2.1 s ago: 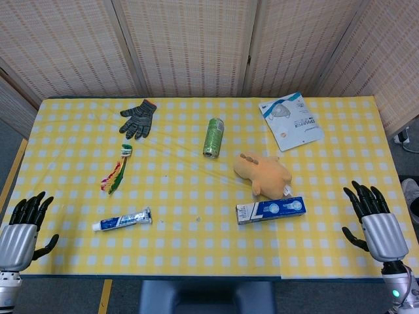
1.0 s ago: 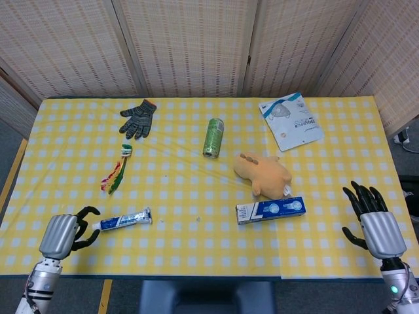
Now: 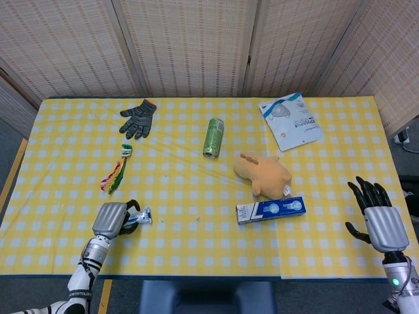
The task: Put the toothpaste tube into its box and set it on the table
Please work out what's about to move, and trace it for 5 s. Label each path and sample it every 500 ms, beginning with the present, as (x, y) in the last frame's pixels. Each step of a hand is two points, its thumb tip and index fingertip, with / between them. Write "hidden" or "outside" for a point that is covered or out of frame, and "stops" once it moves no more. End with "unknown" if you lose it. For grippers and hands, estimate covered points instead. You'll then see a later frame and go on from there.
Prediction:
blue and white toothpaste tube: (123, 220) (123, 220) (123, 220) (122, 220) (120, 220) (125, 219) (136, 222) (149, 224) (143, 219) (138, 217) (137, 215)
left robot hand: (137, 223)/(139, 209) (141, 224)/(143, 209) (142, 224)/(144, 208) (142, 223)/(143, 208) (139, 223)/(140, 208) (140, 222)/(142, 206) (142, 222)/(142, 206) (142, 226)/(142, 206) (136, 223)/(136, 203) (133, 220)/(132, 201) (131, 218)/(130, 198)
right robot hand: (346, 223)/(348, 183) (346, 223)/(348, 183) (347, 224)/(349, 183) (347, 224)/(349, 184) (345, 225)/(347, 185) (343, 227)/(343, 186) (332, 227)/(328, 188) (309, 224)/(298, 187) (289, 229)/(275, 198) (283, 230)/(271, 200) (282, 225)/(269, 196)

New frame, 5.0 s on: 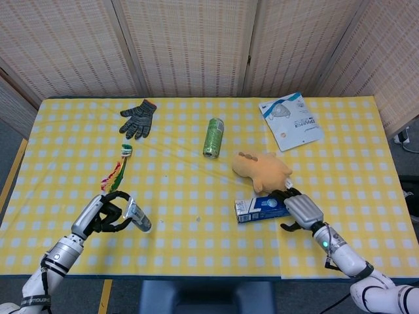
blue and white toothpaste tube: (137, 215) (137, 215) (137, 215) (134, 214) (134, 213) (135, 201) (143, 187) (155, 181) (164, 184) (166, 184) (170, 183)
blue and white toothpaste box: (269, 207) (270, 211) (270, 212) (270, 211) (261, 213) (242, 205) (221, 202) (204, 205) (192, 205) (192, 206) (200, 203)
left robot hand: (131, 218)/(130, 198) (132, 218)/(130, 198) (131, 218)/(129, 198) (127, 218)/(126, 198) (128, 217)/(126, 196) (129, 206)/(127, 184) (136, 193)/(132, 168) (148, 189)/(144, 163) (158, 192)/(155, 166) (160, 191)/(158, 166) (164, 192)/(161, 166)
right robot hand: (282, 225)/(269, 196) (280, 222)/(268, 193) (280, 223)/(271, 201) (282, 218)/(273, 200) (273, 221)/(267, 201) (253, 217)/(249, 194) (232, 214)/(228, 192) (214, 218)/(211, 196) (204, 218)/(200, 195) (204, 219)/(200, 196) (210, 217)/(208, 193)

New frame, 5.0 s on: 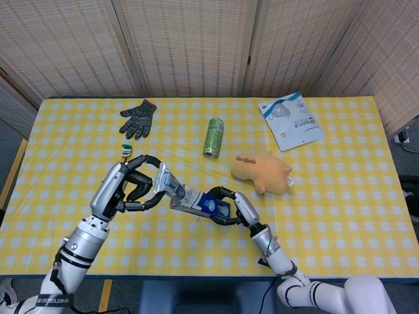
blue and white toothpaste tube: (170, 183) (170, 183) (170, 184) (172, 186) (178, 195) hidden hidden hidden hidden hidden hidden
blue and white toothpaste box: (200, 203) (200, 201) (197, 201) (195, 200) (193, 201) (195, 200) (204, 202) (227, 209) (237, 215) (238, 218) (238, 218)
left robot hand: (164, 192)/(161, 166) (165, 191)/(162, 165) (165, 192)/(162, 166) (165, 194)/(162, 167) (168, 202)/(165, 175) (172, 213)/(163, 153) (143, 200)/(136, 145) (105, 203)/(97, 157) (98, 214)/(88, 170) (97, 217)/(87, 173) (85, 226)/(77, 184)
right robot hand: (210, 217)/(208, 193) (210, 215)/(208, 192) (208, 216)/(205, 191) (205, 215)/(203, 190) (204, 215)/(200, 189) (204, 215)/(200, 190) (216, 214)/(212, 189) (237, 220)/(234, 196) (246, 225)/(242, 200) (249, 230)/(241, 197) (288, 227)/(280, 190)

